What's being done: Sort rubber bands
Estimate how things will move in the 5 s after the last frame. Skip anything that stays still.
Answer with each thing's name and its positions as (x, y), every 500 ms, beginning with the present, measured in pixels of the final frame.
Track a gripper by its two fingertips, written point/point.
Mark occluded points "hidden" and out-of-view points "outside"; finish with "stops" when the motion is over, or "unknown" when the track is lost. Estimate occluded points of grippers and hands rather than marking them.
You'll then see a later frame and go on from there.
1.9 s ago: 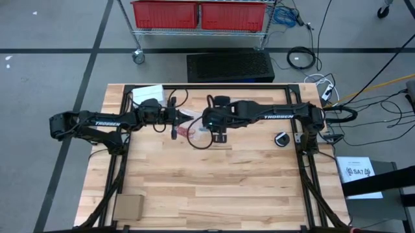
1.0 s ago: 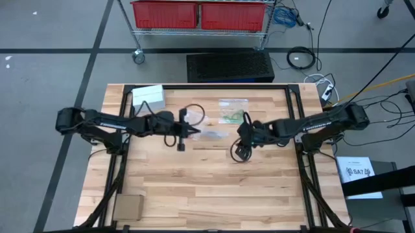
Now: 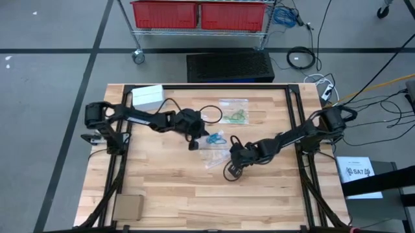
clear bag of blue rubber bands: (215, 148) (213, 138) (212, 138) (212, 137) (213, 136) (215, 136) (217, 135) (216, 135) (214, 135) stops
robot's left gripper: (209, 134)/(209, 134) (206, 141)/(206, 142) (206, 130)/(206, 130) (207, 129)/(207, 129) (206, 135)/(206, 135) (208, 124)/(208, 124) (207, 125)/(207, 125) (208, 124)/(208, 124) (208, 119)/(208, 119) stops
robot's right gripper: (234, 163)/(234, 162) (237, 136)/(237, 136) (222, 147)/(222, 147) (221, 162)/(221, 162) (239, 144)/(239, 144) (226, 150)/(226, 150) (244, 148)/(244, 148) (231, 138)/(235, 136) (228, 137)/(231, 135) (230, 138)/(230, 137) (226, 138)/(233, 135)

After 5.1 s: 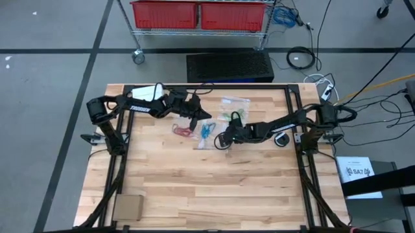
clear bag of blue rubber bands: (213, 135) (215, 135) (220, 136) (221, 141) (223, 143) (226, 144) (221, 143) (221, 141) stops
robot's left gripper: (211, 117)/(211, 117) (211, 114)/(211, 114) (212, 121)/(212, 122) (216, 122)/(215, 126) (215, 128)/(214, 132) (215, 129)/(215, 129) stops
robot's right gripper: (225, 138)/(231, 135) (226, 130)/(226, 130) (229, 130)/(229, 130) (229, 135)/(229, 135) (228, 136)/(228, 136) (225, 135)/(226, 134) (217, 133)/(220, 128) (218, 130)/(219, 129) (220, 131)/(220, 129) (218, 131)/(220, 126) (218, 132)/(220, 129)

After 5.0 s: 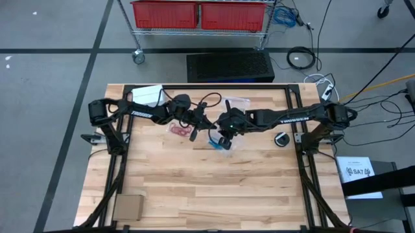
clear bag of red rubber bands: (184, 125) (184, 125) (184, 125) (184, 125) (184, 125) (184, 125) (184, 125) (184, 125) (185, 126) (180, 138) (177, 144)
clear bag of blue rubber bands: (222, 140) (222, 140) (222, 140) (220, 140) (221, 142) (223, 143) (225, 145) (227, 147) (225, 148) (221, 149) (218, 150)
robot's left gripper: (216, 128)/(216, 128) (216, 128)/(216, 128) (216, 128)/(216, 128) (215, 126)/(215, 126) (215, 126)/(215, 126) (215, 122)/(215, 122) (215, 125)/(215, 126) (193, 120)/(193, 120) (176, 123)/(176, 123) (170, 138)/(170, 138) (177, 138)/(177, 138)
robot's right gripper: (218, 132)/(220, 129) (218, 131)/(219, 128) (218, 130)/(219, 128) (225, 133)/(225, 132) (236, 141)/(237, 140) (246, 143)/(246, 143) (245, 142)/(247, 137) (231, 142)/(235, 139) (227, 142)/(228, 142) (220, 146)/(220, 146) (218, 145)/(218, 145)

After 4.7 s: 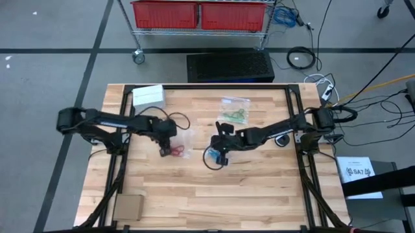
clear bag of blue rubber bands: (220, 150) (217, 150) (214, 150) stops
clear bag of green rubber bands: (234, 110) (234, 110) (234, 110) (234, 110) (236, 115) (240, 122) (245, 142) (248, 148) stops
robot's left gripper: (167, 142)/(167, 142) (181, 137)/(181, 137) (178, 136)/(178, 136) (175, 141)/(175, 141) (177, 135)/(177, 135) (177, 135)/(177, 135) (176, 135)/(176, 135) (177, 134)/(177, 135) (181, 130)/(181, 131) (185, 117)/(185, 118) (174, 111)/(174, 111)
robot's right gripper: (215, 144)/(215, 144) (222, 147)/(222, 147) (212, 150)/(212, 150) (219, 141)/(219, 141) (230, 117)/(230, 117) (234, 128)/(234, 128) (245, 150)/(245, 150) (245, 157)/(246, 157) (245, 148)/(246, 146) (241, 131)/(241, 131) (248, 121)/(248, 121)

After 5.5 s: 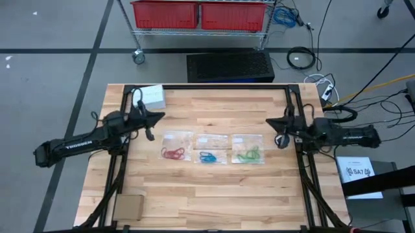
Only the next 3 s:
robot's left gripper: (167, 114)/(167, 115) (161, 109)/(161, 110) (158, 109)/(158, 109) stops
robot's right gripper: (263, 121)/(263, 121) (265, 111)/(265, 111) stops

